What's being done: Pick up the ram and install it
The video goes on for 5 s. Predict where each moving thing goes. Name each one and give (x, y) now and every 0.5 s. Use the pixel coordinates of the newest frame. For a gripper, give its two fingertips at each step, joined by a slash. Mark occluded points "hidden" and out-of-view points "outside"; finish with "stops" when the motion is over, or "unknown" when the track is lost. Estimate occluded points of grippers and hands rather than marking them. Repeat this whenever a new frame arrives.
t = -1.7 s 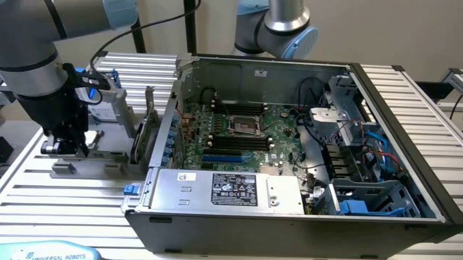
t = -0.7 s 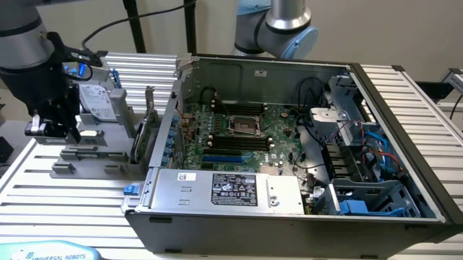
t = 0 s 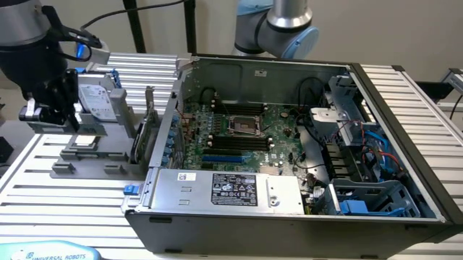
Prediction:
green RAM stick: (67, 129) (74, 121) (82, 112) (93, 104) (103, 96) (114, 89) (129, 88) (144, 87) (159, 86) (174, 86) (188, 87)
gripper: (73, 129)/(72, 130) (79, 120)/(78, 122) (87, 111)/(86, 113) (97, 101)/(96, 103) (107, 93)/(107, 94) (120, 87)/(120, 89) (135, 85)/(135, 87) (150, 85)/(150, 86) (165, 84)/(165, 86) (179, 84)/(179, 86) (194, 85)/(193, 87)

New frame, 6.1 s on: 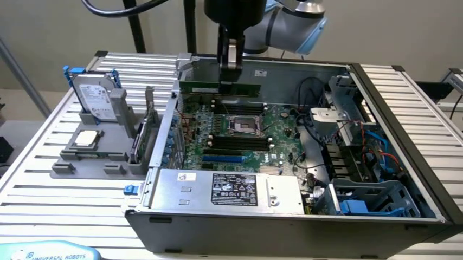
green RAM stick: (220, 90) (226, 88) (233, 86) (239, 86) (242, 88) (243, 90) (243, 90) (243, 90) (243, 90) (243, 92) (244, 95)
gripper: (224, 88)/(224, 90) (234, 87)/(234, 88) (239, 85)/(239, 86) (243, 85)/(243, 86) (245, 87)/(246, 89) (247, 89)/(247, 90) (247, 89)/(247, 91) (247, 89)/(247, 91) (247, 89)/(247, 91) (247, 91)/(247, 92) (248, 94)/(248, 96)

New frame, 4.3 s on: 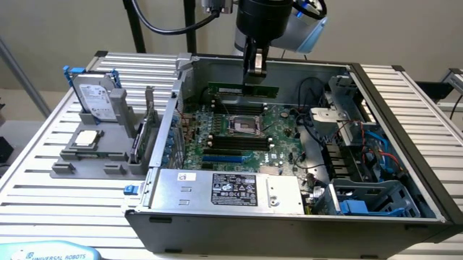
green RAM stick: (243, 90) (244, 94) (244, 97) (244, 100) (244, 103) (245, 106) (245, 109) (244, 112) (244, 115) (243, 118) (243, 122)
gripper: (247, 89)/(247, 91) (247, 93)/(248, 94) (248, 96)/(248, 98) (248, 100)/(248, 101) (248, 103)/(248, 104) (248, 105)/(248, 107) (248, 108)/(248, 109) (248, 111)/(248, 113) (247, 114)/(247, 116) (247, 118)/(247, 119) (247, 122)/(247, 123)

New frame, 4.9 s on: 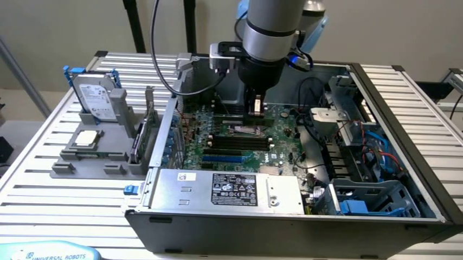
green RAM stick: (243, 121) (243, 125) (243, 129) (243, 133) (242, 136) (242, 138) stops
gripper: (247, 121)/(247, 122) (247, 125)/(247, 127) (247, 129)/(247, 130) (247, 131)/(247, 133) (247, 134)/(247, 135) (246, 137)/(247, 139) stops

